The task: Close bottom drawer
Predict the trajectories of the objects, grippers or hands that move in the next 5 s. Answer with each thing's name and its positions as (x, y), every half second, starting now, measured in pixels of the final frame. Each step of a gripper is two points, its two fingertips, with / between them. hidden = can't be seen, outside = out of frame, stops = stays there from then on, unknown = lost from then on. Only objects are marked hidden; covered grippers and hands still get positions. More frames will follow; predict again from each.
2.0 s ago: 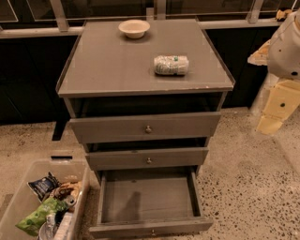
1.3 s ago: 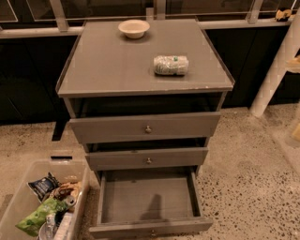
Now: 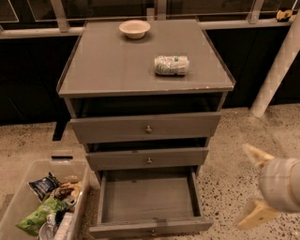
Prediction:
robot gripper with yellow fingers: (244, 146)/(237, 225) (206, 184)/(201, 238) (211, 219)/(208, 238) (221, 238)/(219, 238) (218, 238)/(216, 238) (214, 231)/(212, 238) (207, 211)/(210, 238) (210, 209)/(215, 238) (212, 213)/(218, 238) (213, 223)/(220, 238) (213, 238)/(218, 238)

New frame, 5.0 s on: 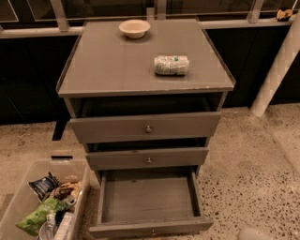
gray wooden drawer with knob: (150, 203) (150, 203) (150, 203) (150, 202) (150, 198) (149, 193) (149, 188) (148, 182) (148, 179) stops
robot gripper with yellow fingers: (213, 238)/(218, 238) (202, 238)/(205, 238) (197, 237)/(197, 238) (193, 231)/(193, 238) (192, 224)/(192, 238) (190, 216)/(190, 238) (185, 206)/(186, 236) (183, 193)/(182, 228) (176, 185)/(173, 218) (174, 182)/(172, 213) (172, 179)/(170, 208)

